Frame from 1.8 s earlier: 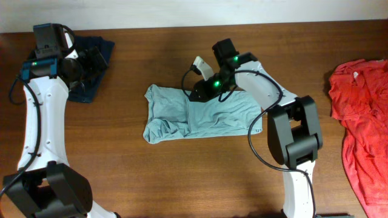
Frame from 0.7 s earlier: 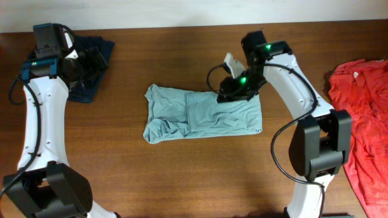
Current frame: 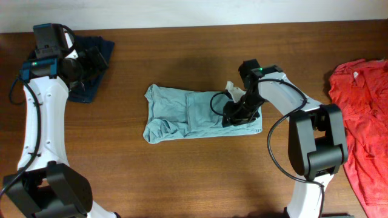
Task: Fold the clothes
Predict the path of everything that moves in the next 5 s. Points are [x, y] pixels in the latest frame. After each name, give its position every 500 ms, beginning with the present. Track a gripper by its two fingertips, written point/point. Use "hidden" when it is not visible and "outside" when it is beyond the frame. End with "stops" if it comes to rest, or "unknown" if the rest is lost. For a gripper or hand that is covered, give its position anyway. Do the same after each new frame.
robot's right gripper: [223, 126]/[233, 125] [230, 131]/[230, 131] [227, 110]/[227, 110] [222, 127]/[222, 127] [229, 126]/[229, 126] [260, 104]/[269, 104] [254, 115]/[268, 115] [253, 114]/[266, 113] [252, 113]/[263, 114] [248, 112]/[259, 113] [257, 112]/[257, 112]

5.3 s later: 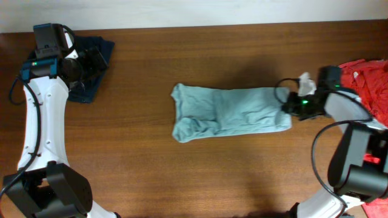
light teal shirt: [230, 111] [254, 108] [263, 107] [251, 110] [247, 110] [244, 110] stops
robot's right gripper: [285, 108]/[285, 108] [316, 94]/[316, 94] [295, 83]/[295, 83] [250, 97]/[251, 97] [229, 110]/[230, 110] [221, 111]/[229, 108] [224, 96]/[238, 92] [229, 97]/[229, 97] [220, 105]/[221, 105] [209, 99]/[218, 96] [210, 99]/[222, 96]

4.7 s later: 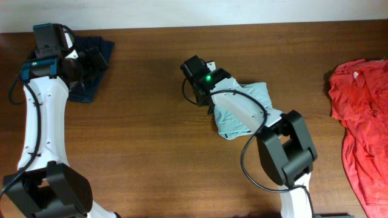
light teal shirt: [243, 110] [243, 110] [243, 110] [239, 107] [234, 104] stops
robot's right gripper: [210, 95]/[219, 93] [209, 100]/[221, 97] [213, 101]/[217, 100] [213, 88]/[213, 88] [201, 83]/[218, 80] [230, 84]/[230, 84] [246, 78]/[247, 78] [237, 97]/[237, 97] [231, 88]/[231, 88] [218, 89]/[218, 89] [213, 90]/[213, 90]

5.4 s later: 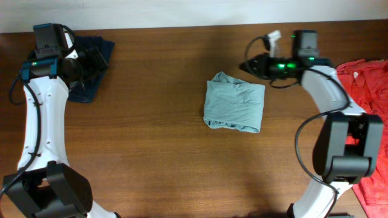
robot's right gripper: [242, 68]/[242, 68] [254, 97]/[254, 97] [259, 95]/[259, 95] [257, 104]/[257, 104] [251, 122]/[251, 122] [250, 114]/[250, 114] [222, 111]/[223, 111] [216, 121]/[216, 121] [216, 90]/[216, 90] [249, 81]/[249, 81] [254, 84]/[254, 84]

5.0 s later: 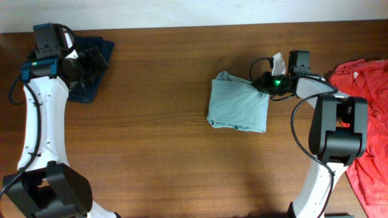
robot's left gripper: [77, 79]/[103, 63] [77, 79]/[103, 63] [77, 79]/[103, 63] [77, 79]/[103, 63] [77, 79]/[103, 63] [77, 79]/[103, 63] [75, 68]/[101, 52] [132, 67]/[159, 60] [184, 93]/[207, 95] [199, 98]/[222, 103] [208, 104]/[230, 111]
robot's right gripper: [254, 84]/[254, 84] [262, 77]/[262, 77] [259, 116]/[259, 117] [259, 112]/[259, 112] [281, 95]/[292, 98] [286, 103]/[308, 110] [293, 106]/[318, 113] stops

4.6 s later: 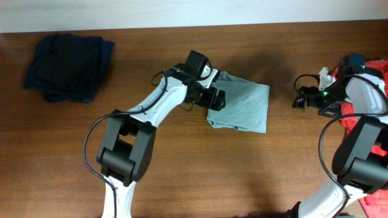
light teal shirt: [238, 103] [238, 103] [238, 103] [240, 104] [223, 85] [202, 65] [170, 44] [136, 15] [92, 4] [69, 18] [68, 31]
robot's left gripper: [202, 99]/[225, 105] [208, 104]/[231, 110] [216, 106]/[225, 109] [222, 109]/[223, 109] [211, 83]/[212, 84] [186, 61]/[187, 61] [156, 36]/[158, 35] [125, 6]/[127, 5] outside [44, 15]/[45, 14] [56, 35]/[57, 34]

